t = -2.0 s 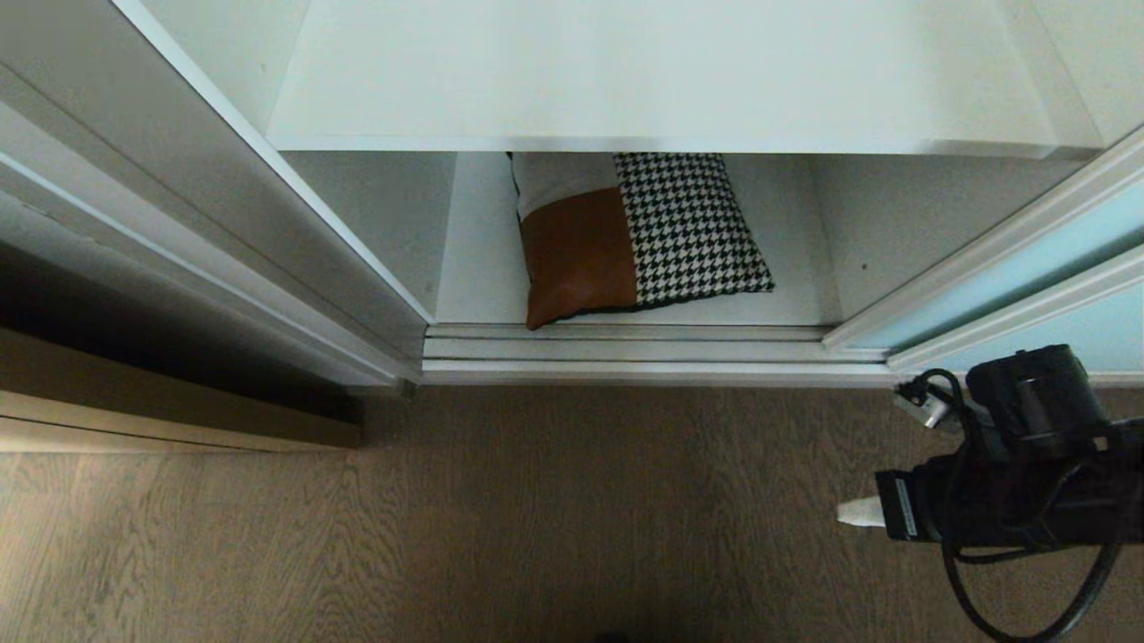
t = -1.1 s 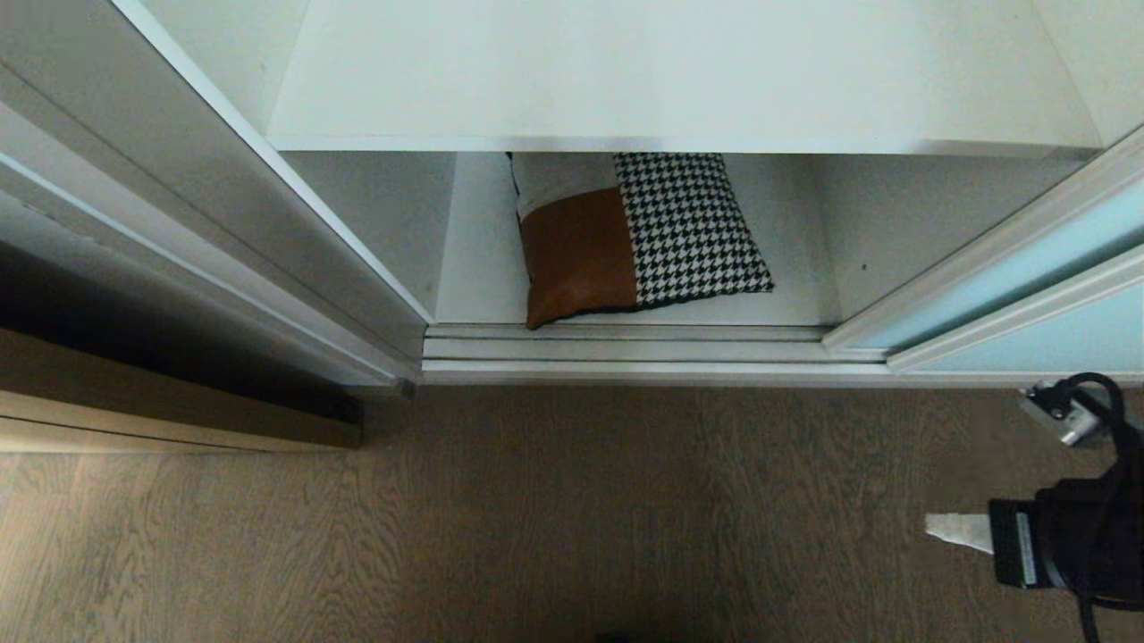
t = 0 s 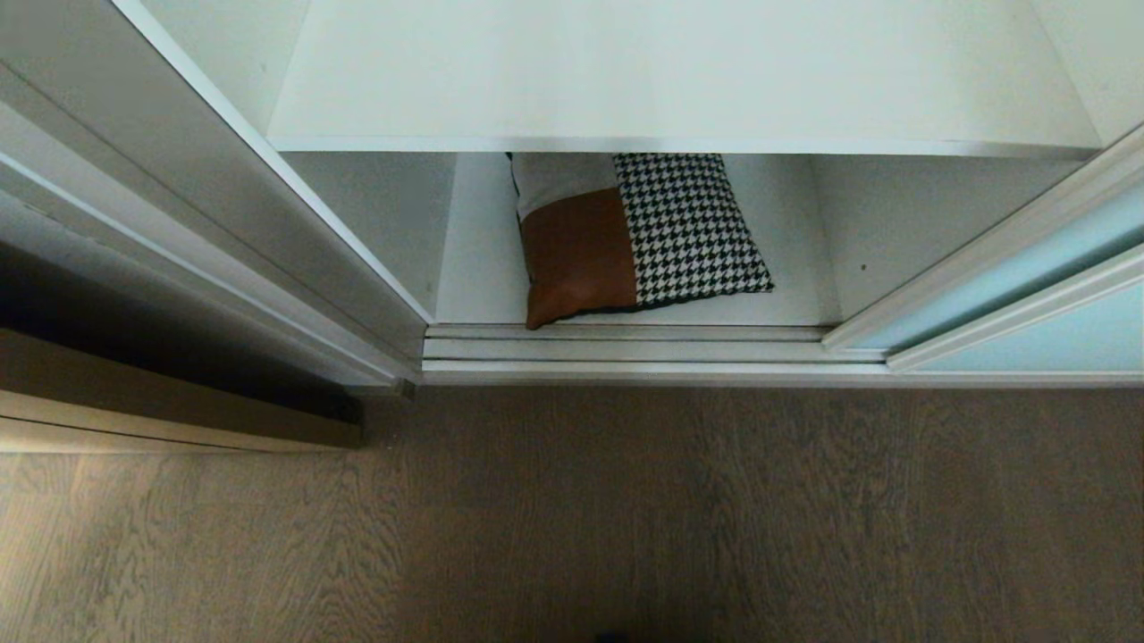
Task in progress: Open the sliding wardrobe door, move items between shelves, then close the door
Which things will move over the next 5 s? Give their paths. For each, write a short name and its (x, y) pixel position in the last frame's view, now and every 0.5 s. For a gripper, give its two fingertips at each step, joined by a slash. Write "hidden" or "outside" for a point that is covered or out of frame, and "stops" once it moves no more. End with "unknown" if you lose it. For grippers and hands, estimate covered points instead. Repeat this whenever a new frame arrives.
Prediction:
robot's left gripper: outside outside outside outside outside outside outside (202, 564)/(203, 564) (354, 534)/(355, 534) (427, 520)/(428, 520) (460, 448)/(461, 448)

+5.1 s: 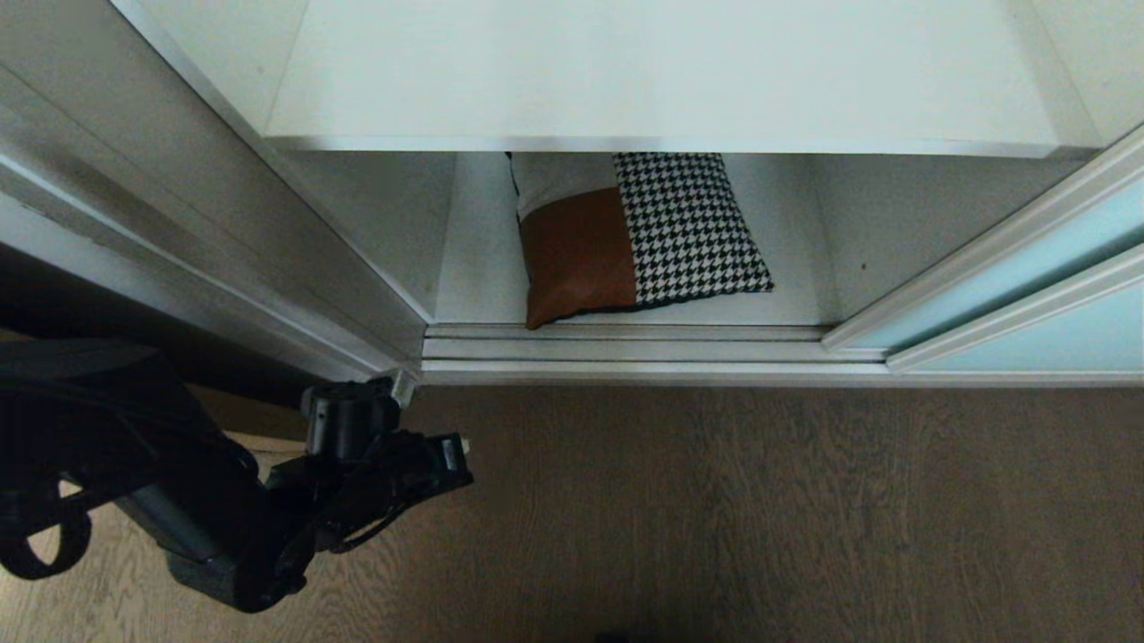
robot's left gripper: (462, 441)/(463, 441) (474, 400)/(475, 399) (467, 383)/(498, 370) (480, 341)/(524, 318) (521, 361)/(570, 340) (520, 344)/(571, 327) (522, 330)/(574, 319) (530, 315)/(582, 310) (536, 321)/(587, 319) (527, 314)/(580, 316) (529, 324)/(580, 327)

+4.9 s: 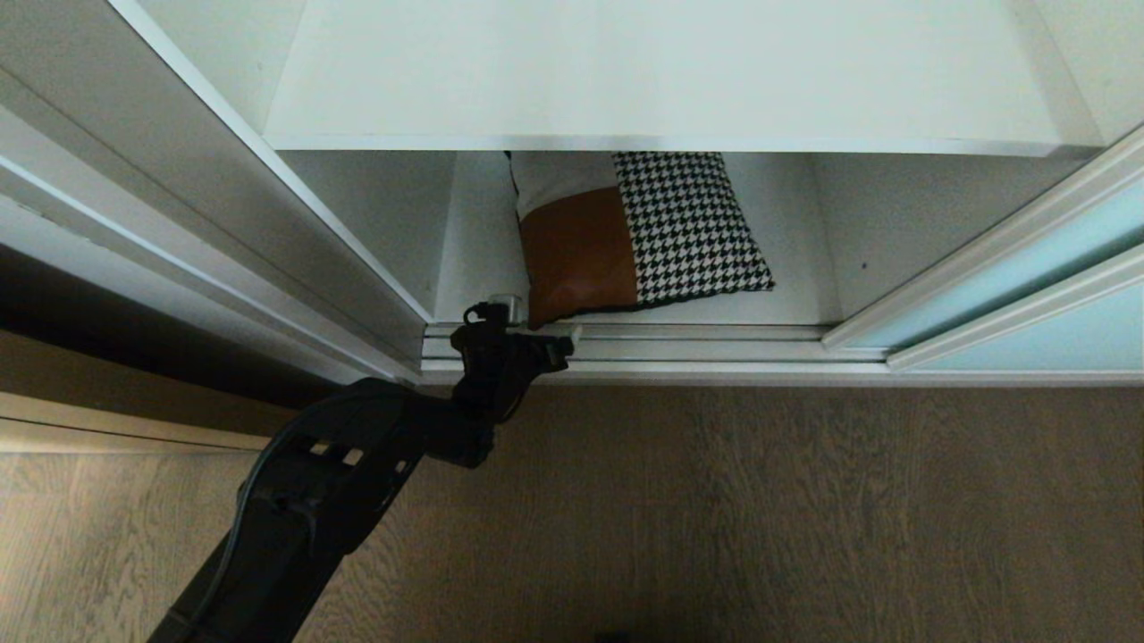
brown and houndstooth patchwork pillow: (629, 218) (629, 218) (629, 218) (629, 218) (631, 217) (628, 220) (619, 229) (609, 246) (599, 265) (592, 277) (588, 281)
robot's left gripper: (526, 323)/(578, 325) (530, 324)/(581, 328) (529, 323)/(580, 326) (522, 316)/(575, 317) (541, 319)/(556, 320) (547, 326)/(548, 326) (536, 333)/(537, 333) (544, 365)/(546, 365) (512, 369)/(514, 368) (498, 386)/(499, 386) (496, 395)/(497, 394)

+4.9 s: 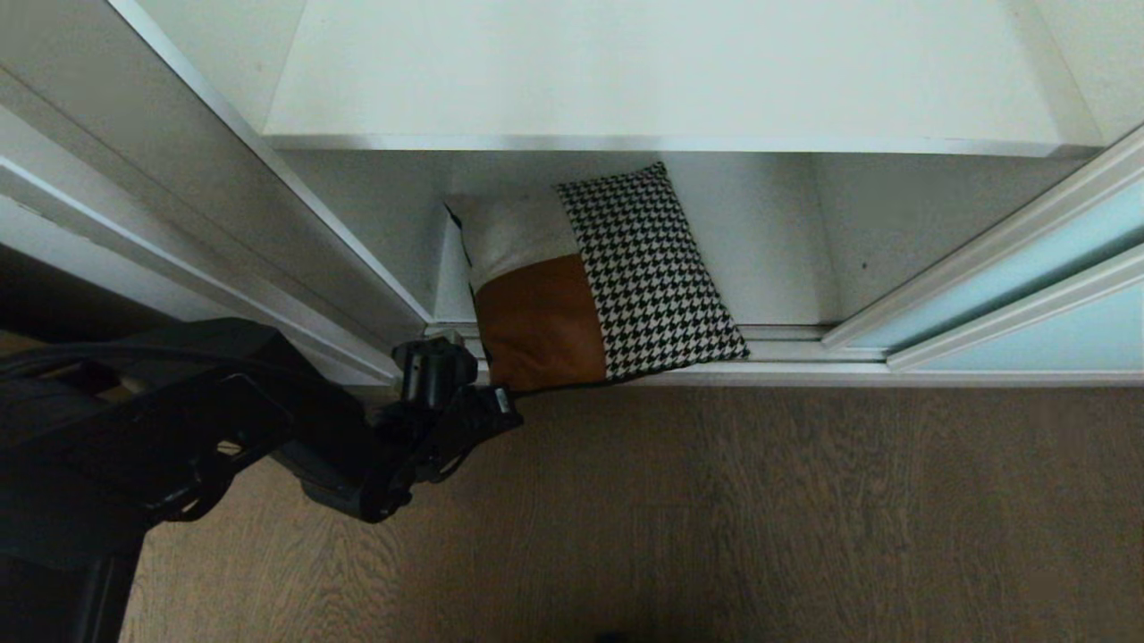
robot's left gripper: (498, 395)/(499, 394) (490, 396)/(492, 396) (492, 404)/(494, 404) (495, 410)/(497, 410) (500, 419)/(501, 418) (501, 421)/(502, 420) (501, 418)/(502, 418) (502, 419)/(503, 419) (502, 422)/(503, 422) (507, 429)/(508, 428) (507, 438)/(508, 438)
robot's right gripper: outside outside outside outside outside (1021, 553)/(1023, 554) (894, 495)/(896, 496) (806, 478)/(807, 479) (751, 457)/(752, 458) (732, 427)/(733, 428) (733, 409)/(734, 409)

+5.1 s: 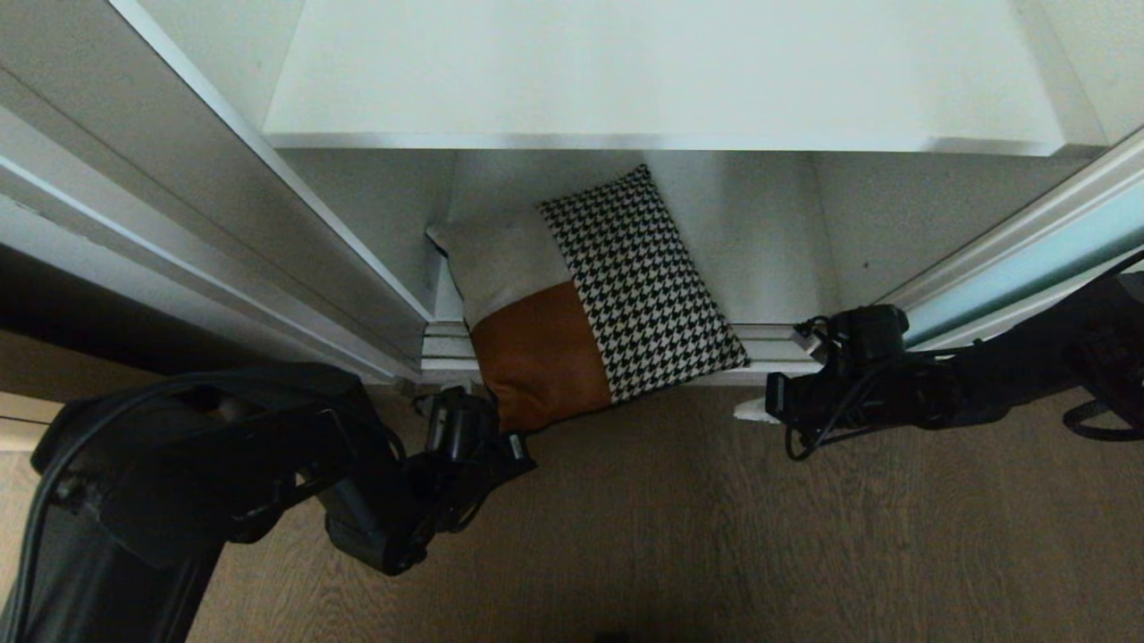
robot's left gripper: (509, 441)/(510, 440) (514, 443)/(515, 443) (513, 442)/(514, 442) (515, 431)/(516, 431) (522, 418)/(523, 417) (533, 423)/(534, 423) (534, 429)/(535, 428) (530, 429)/(531, 428) (520, 429)/(522, 429) (522, 437)/(523, 437) (521, 413)/(523, 413)
robot's right gripper: (733, 409)/(734, 409) (725, 389)/(743, 399) (713, 367)/(742, 384) (704, 359)/(737, 377) (698, 352)/(733, 370) (704, 320)/(737, 343) (711, 305)/(742, 330) (716, 308)/(747, 332) (732, 302)/(761, 328) (717, 290)/(744, 319) (710, 293)/(737, 324)

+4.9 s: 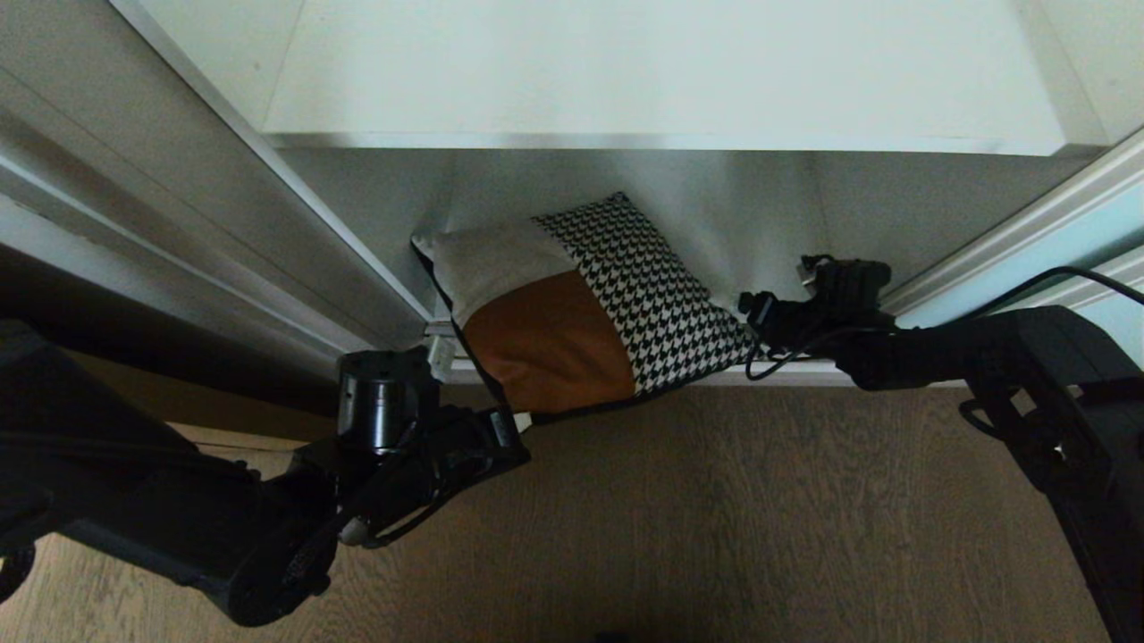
brown and houndstooth patchwork pillow: (579, 304) (579, 303) (578, 309) (577, 311) (574, 311) (579, 311) (586, 311) (600, 314) (615, 323) (630, 346) (648, 382)
robot's left gripper: (522, 417)/(523, 416) (523, 407)/(525, 406) (524, 418)/(525, 418) (519, 413)/(520, 413) (518, 417)/(520, 416) (510, 411)/(511, 410) (500, 423)/(501, 422) (484, 407)/(485, 407) (486, 394)/(487, 394) (481, 370)/(483, 370) (468, 357)/(470, 356)
robot's right gripper: (710, 293)/(737, 323) (706, 302)/(730, 338) (704, 318)/(728, 354) (700, 344)/(716, 367) (705, 360)/(706, 361) (715, 343)/(716, 344) (729, 316)/(730, 317) (739, 306)/(739, 307) (755, 301)/(756, 302) (774, 314)/(774, 315) (817, 350)/(817, 351)

